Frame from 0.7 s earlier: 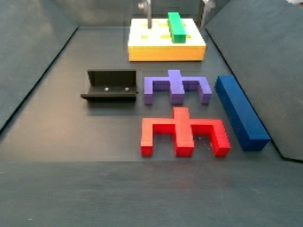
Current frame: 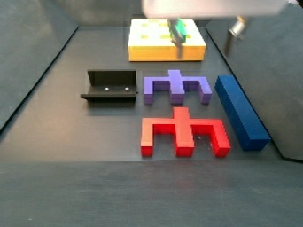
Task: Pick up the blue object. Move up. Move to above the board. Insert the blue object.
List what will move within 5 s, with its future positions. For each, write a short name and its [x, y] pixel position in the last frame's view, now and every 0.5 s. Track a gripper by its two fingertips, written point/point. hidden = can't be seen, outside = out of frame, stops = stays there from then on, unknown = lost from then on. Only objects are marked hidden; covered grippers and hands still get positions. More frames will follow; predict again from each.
gripper: [179, 55]/[224, 53] [205, 79]/[247, 78] [219, 92]/[259, 91] [216, 101]/[254, 101] [216, 107]/[253, 107] [215, 111]/[251, 110] [216, 111]/[251, 110] [216, 111]/[252, 110] [217, 111]/[252, 110] [226, 110]/[242, 110] [228, 110]/[244, 110]

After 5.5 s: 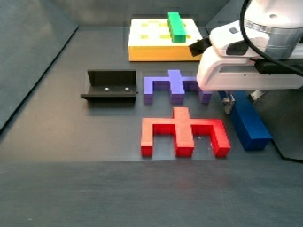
long blue block: [242, 111] [246, 101] [264, 64] hidden hidden hidden hidden hidden hidden hidden [152, 9]
gripper: [228, 110]/[244, 109] [229, 102]/[245, 101] [238, 75]/[257, 75] outside outside outside outside outside outside outside [144, 10]/[155, 10]

